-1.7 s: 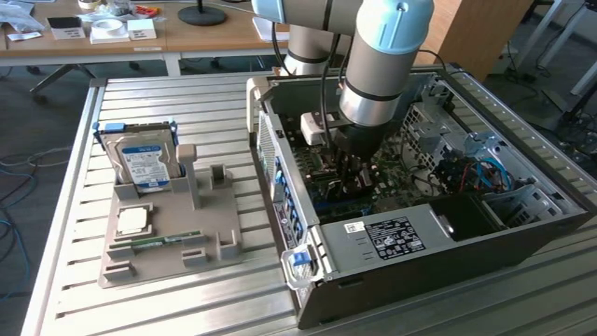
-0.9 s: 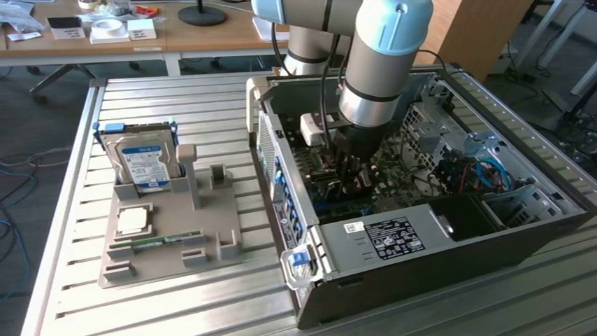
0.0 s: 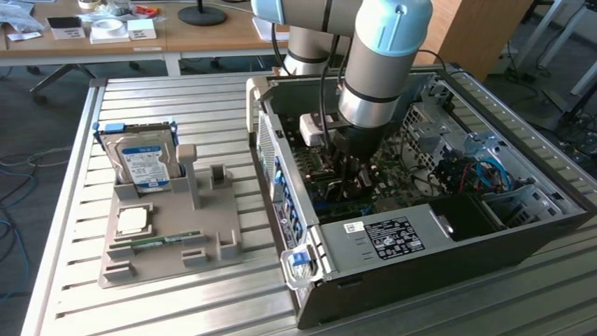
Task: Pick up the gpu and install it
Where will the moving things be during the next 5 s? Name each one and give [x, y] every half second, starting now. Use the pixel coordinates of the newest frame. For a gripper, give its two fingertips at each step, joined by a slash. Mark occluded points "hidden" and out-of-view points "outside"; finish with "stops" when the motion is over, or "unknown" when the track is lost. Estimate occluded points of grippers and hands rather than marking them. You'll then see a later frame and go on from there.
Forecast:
gripper: [337, 184]/[344, 199] [337, 183]/[344, 198] [338, 178]/[346, 194] [340, 172]/[347, 188] [341, 168]/[349, 183] [342, 164]/[350, 180] [343, 162]/[351, 177] stops

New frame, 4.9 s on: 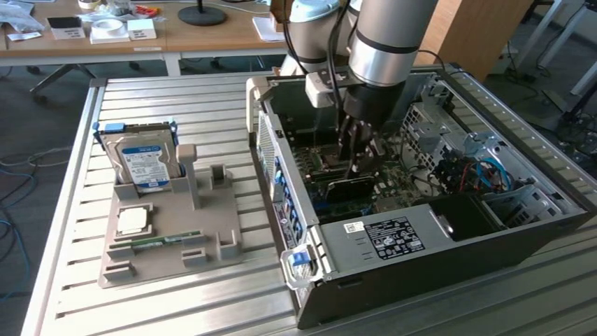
gripper: [344, 160]/[352, 175] [345, 154]/[353, 170] [347, 149]/[355, 165] [347, 149]/[355, 165] [347, 149]/[355, 165] [347, 149]/[355, 165] [348, 151]/[354, 163] [350, 155]/[352, 159] stops

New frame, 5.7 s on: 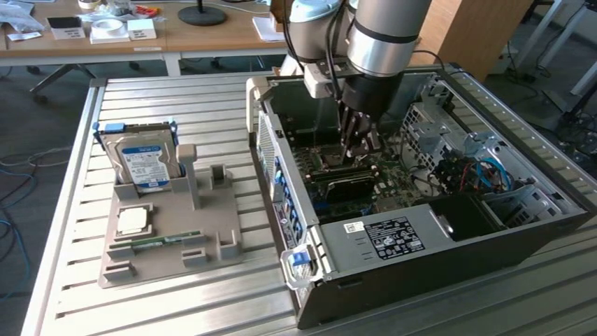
gripper: [346, 161]/[346, 161] [346, 161]/[346, 162] [345, 165]/[345, 165] [344, 167]/[345, 167] [344, 170]/[344, 170] [343, 171]/[344, 171] stops

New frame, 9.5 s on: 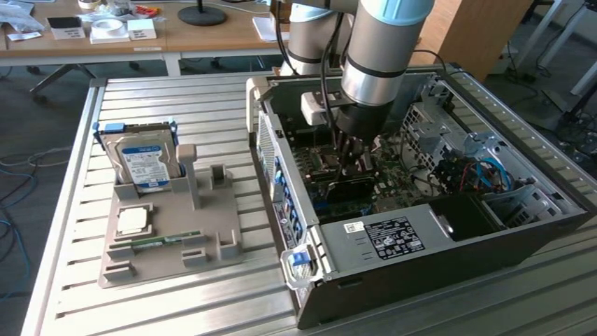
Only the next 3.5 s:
gripper: [342, 178]/[342, 178] [341, 178]/[341, 178] [341, 178]/[341, 178] [341, 178]/[341, 179] [341, 178]/[341, 178] [343, 173]/[343, 173] [345, 168]/[345, 168] [347, 160]/[347, 161]

